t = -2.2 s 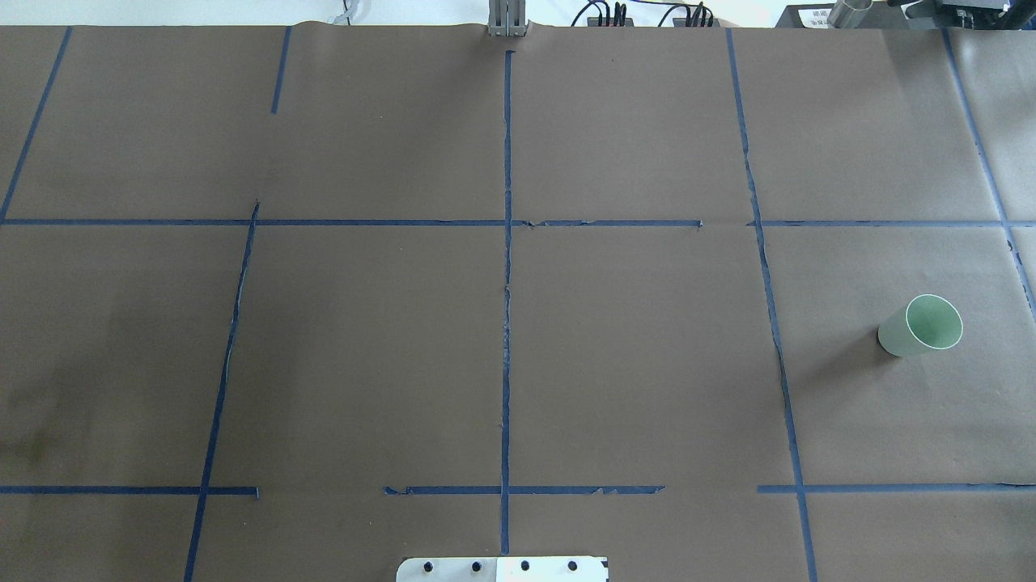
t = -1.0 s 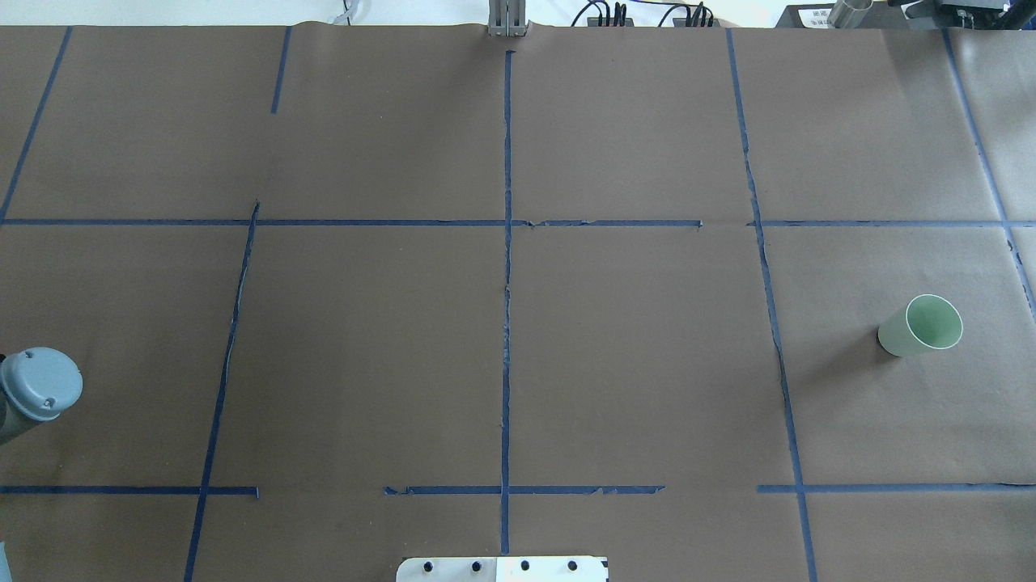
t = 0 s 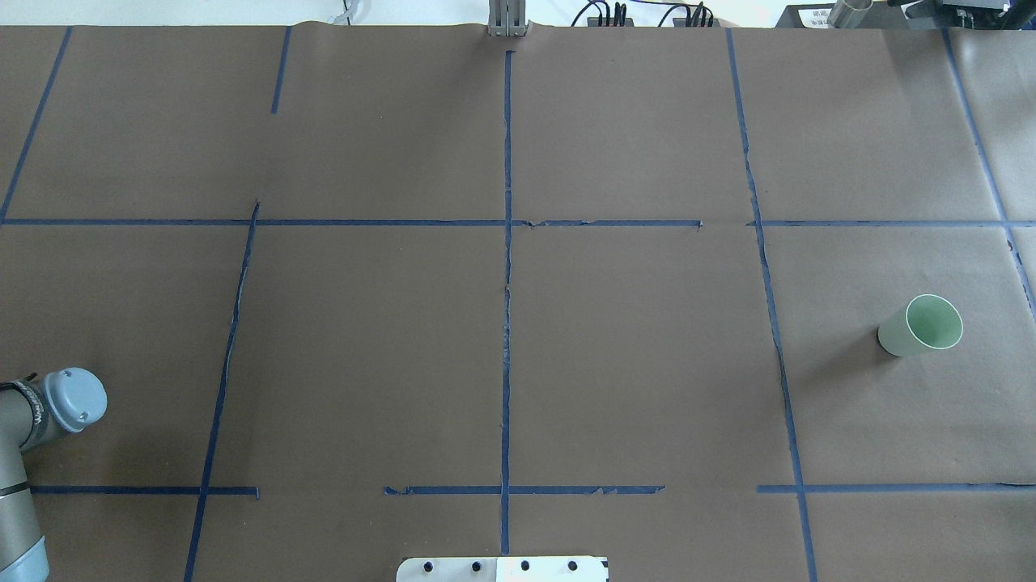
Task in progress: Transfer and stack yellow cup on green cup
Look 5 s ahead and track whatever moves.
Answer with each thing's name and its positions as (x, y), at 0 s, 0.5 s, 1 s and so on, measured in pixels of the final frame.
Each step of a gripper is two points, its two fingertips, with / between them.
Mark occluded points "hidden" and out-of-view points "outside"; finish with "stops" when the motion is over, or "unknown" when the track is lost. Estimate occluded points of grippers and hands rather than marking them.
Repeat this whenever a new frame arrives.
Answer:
yellow cup: hidden hidden hidden hidden hidden hidden hidden (3, 189) (83, 148) (212, 129) (321, 166)
robot's left gripper: outside outside outside outside outside outside outside outside (72, 138)/(121, 126) (201, 129)/(247, 132) (327, 190)/(366, 200)
robot's right gripper: outside outside outside outside outside outside outside outside outside outside (988, 283)/outside

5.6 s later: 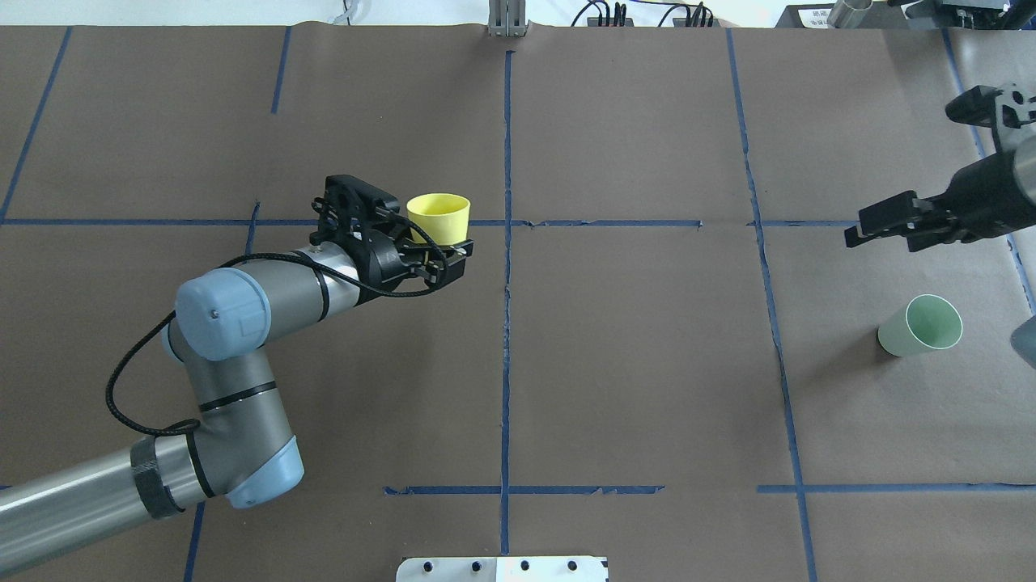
yellow cup: (437, 223) (484, 241) (507, 261) (517, 283) (527, 304) (529, 321) (532, 341) (536, 344) (535, 344) (535, 341) (544, 332)
robot's left gripper: (433, 226)/(469, 244) (491, 244)/(524, 275) (502, 268)/(532, 305) (510, 285)/(540, 322) (520, 298)/(551, 337) (523, 325)/(556, 365) (529, 328)/(562, 369) (530, 329)/(564, 369) (529, 328)/(566, 372) stops
robot's right gripper: (851, 240)/(908, 244) (701, 235)/(762, 252) (588, 253)/(653, 275) (553, 270)/(619, 293) (541, 293)/(608, 316) (538, 306)/(605, 329) (533, 325)/(600, 346) (537, 337)/(583, 351) (554, 346)/(559, 348) (554, 347)/(559, 348) (570, 334)/(574, 336)

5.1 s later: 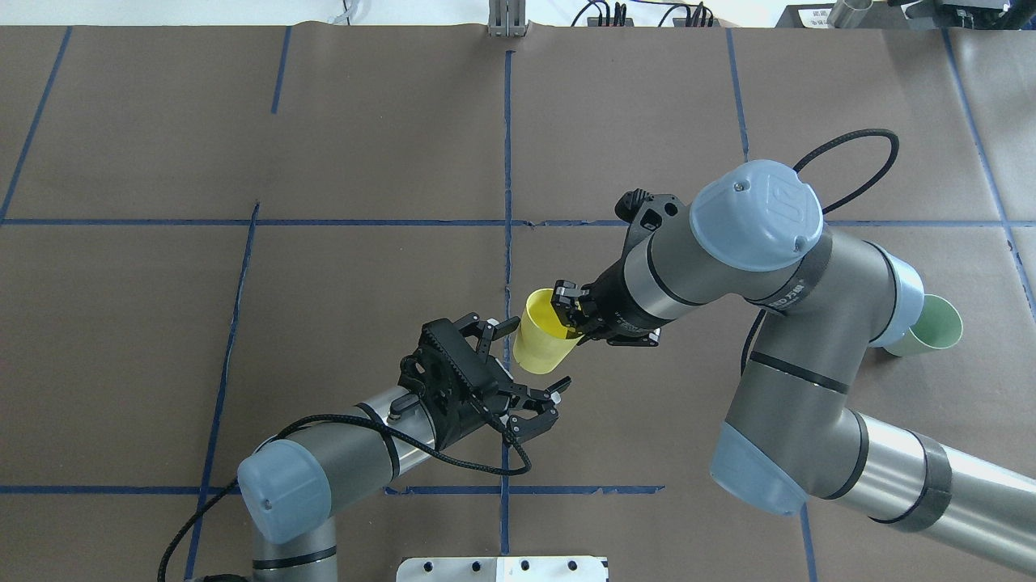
yellow cup: (546, 331) (633, 274) (724, 241) (826, 261) (927, 281) (974, 294) (966, 291) (956, 298) (945, 308) (932, 320) (932, 320)
robot's left gripper: (522, 325)/(568, 380) (522, 330)/(569, 385) (536, 349)/(585, 401) (541, 363)/(595, 404) (532, 359)/(591, 387) (520, 354)/(577, 355) (517, 357)/(572, 352) (517, 359)/(573, 353) (517, 359)/(573, 353) (509, 356)/(565, 349) (438, 338)/(496, 330)
robot's right gripper: (576, 330)/(579, 331) (642, 264)/(645, 266) (763, 245)/(766, 247) (901, 262)/(905, 264) (992, 290)/(996, 291) (1000, 295)/(1004, 296) (991, 293)/(994, 294) (977, 299)/(980, 300) (972, 304)/(979, 306) (955, 295)/(1012, 310) (970, 272)/outside

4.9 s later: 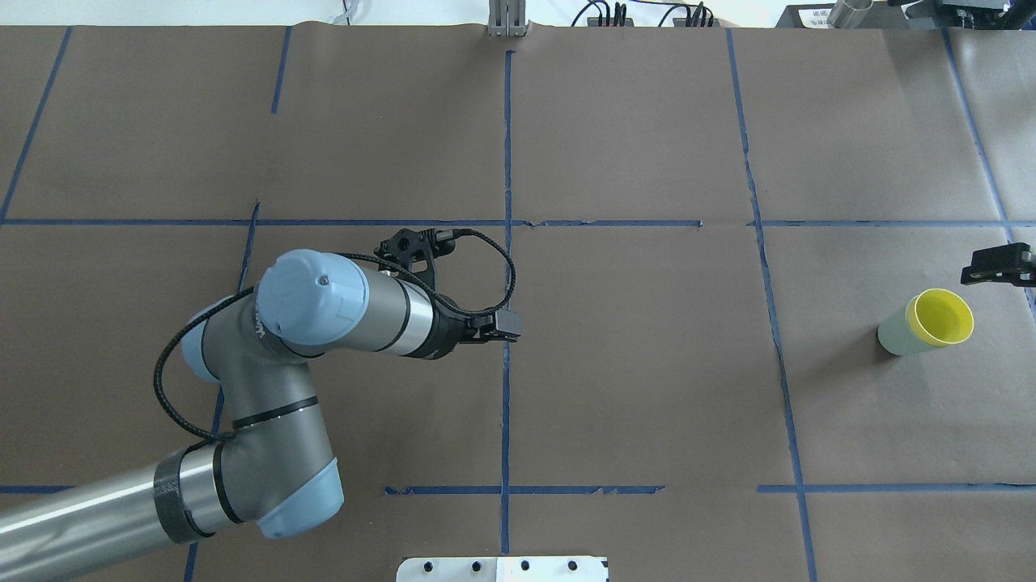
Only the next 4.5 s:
robot's left gripper: (456, 344)/(514, 336) (353, 292)/(411, 295) (200, 237)/(256, 249) (10, 213)/(63, 232) outside outside outside outside outside outside
robot's right gripper: (964, 278)/(1032, 297) (1012, 253)/outside outside outside outside outside outside outside outside outside

